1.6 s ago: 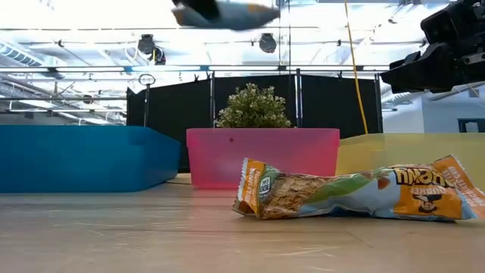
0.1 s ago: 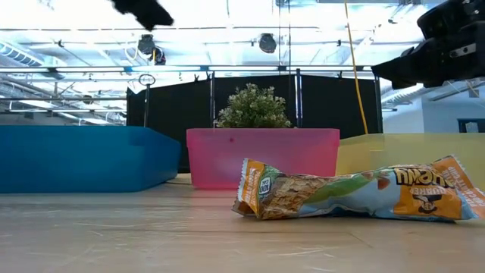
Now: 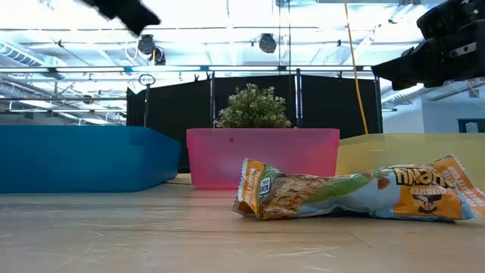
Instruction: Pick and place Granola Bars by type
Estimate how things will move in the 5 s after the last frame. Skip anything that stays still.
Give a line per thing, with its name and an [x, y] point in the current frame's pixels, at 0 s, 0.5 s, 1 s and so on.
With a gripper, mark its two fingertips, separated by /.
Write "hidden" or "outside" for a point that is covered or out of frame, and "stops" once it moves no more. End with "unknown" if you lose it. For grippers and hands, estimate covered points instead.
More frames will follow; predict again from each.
orange and blue Chewy granola bar: [362, 191] [362, 191] [362, 191] [362, 191] [362, 191] [362, 191] [362, 191] [354, 169] [297, 23] [309, 18] [338, 60]
robot's left gripper: [168, 22]/[164, 18] [123, 53]/[122, 53] [123, 69]/[123, 69] [134, 89]/[134, 88] [133, 94]/[133, 93] [133, 95]/[133, 94] [131, 100]/[130, 99] [130, 103]/[129, 102] stops
robot's right gripper: [376, 70]/[376, 70] [375, 69]/[375, 69] [372, 74]/[372, 74] [339, 60]/[339, 60] [309, 30]/[294, 38] [391, 86]/[339, 110] [462, 223]/[376, 201] [402, 234]/[371, 224] [316, 32]/[309, 39] [316, 64]/[315, 65] [339, 77]/[338, 78]

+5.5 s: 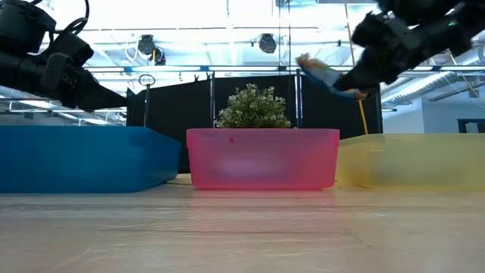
orange and blue Chewy granola bar: [331, 77] [267, 119] hidden hidden hidden hidden hidden hidden hidden hidden hidden
robot's left gripper: [130, 104]/[129, 103] [128, 107]/[128, 107] [128, 109]/[127, 108] [128, 108]/[127, 108] [123, 84]/[122, 83] [112, 47]/[112, 46] [118, 45]/[118, 45] [109, 69]/[109, 69] [114, 76]/[113, 76] stops
robot's right gripper: [338, 89]/[338, 90] [277, 129]/[277, 130] [281, 176]/[281, 176] [279, 129]/[278, 131] [333, 82]/[333, 82] [371, 54]/[371, 54] [376, 73]/[376, 73] [378, 67]/[378, 67] stops

